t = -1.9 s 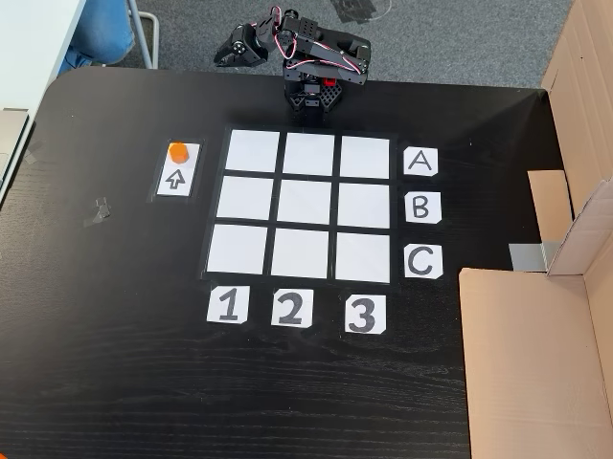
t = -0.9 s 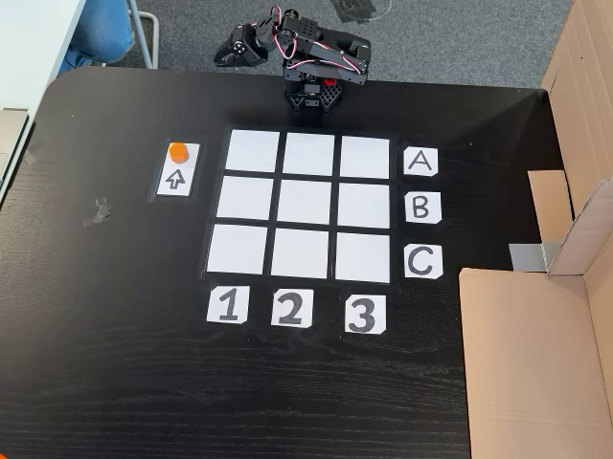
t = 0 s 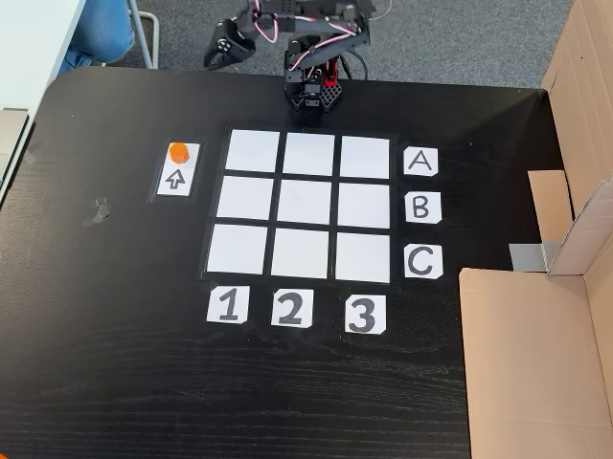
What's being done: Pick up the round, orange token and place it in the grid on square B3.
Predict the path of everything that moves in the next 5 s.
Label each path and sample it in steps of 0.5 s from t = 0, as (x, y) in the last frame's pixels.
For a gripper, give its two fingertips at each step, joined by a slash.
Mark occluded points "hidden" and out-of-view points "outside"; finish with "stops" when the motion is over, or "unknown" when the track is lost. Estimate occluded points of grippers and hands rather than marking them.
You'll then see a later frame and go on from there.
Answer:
gripper: (207, 67)/(207, 67) (202, 71)/(202, 71) (195, 80)/(158, 86) (196, 94)/(150, 120) (186, 107)/(149, 143) (191, 124)/(161, 166) (187, 134)/(157, 176) (187, 139)/(159, 183) (184, 143)/(158, 183) (176, 153)/(170, 160) (171, 151)/(166, 158)

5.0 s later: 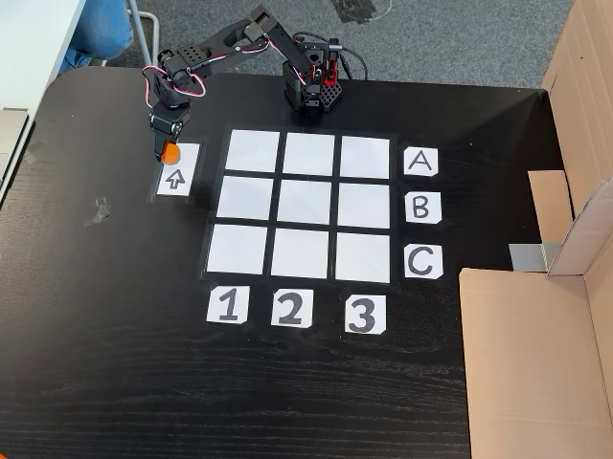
round orange token: (170, 154) (224, 158) (342, 163) (348, 173) (354, 184) (359, 193) stops
gripper: (171, 151)/(166, 158) (222, 158)/(222, 163) (335, 165)/(341, 169) (367, 183)/(373, 190) (355, 179)/(359, 188) (354, 187)/(358, 197) (353, 190)/(358, 202) (347, 181)/(361, 218) (285, 143)/(286, 156) (202, 61)/(198, 57) (212, 55)/(212, 55)

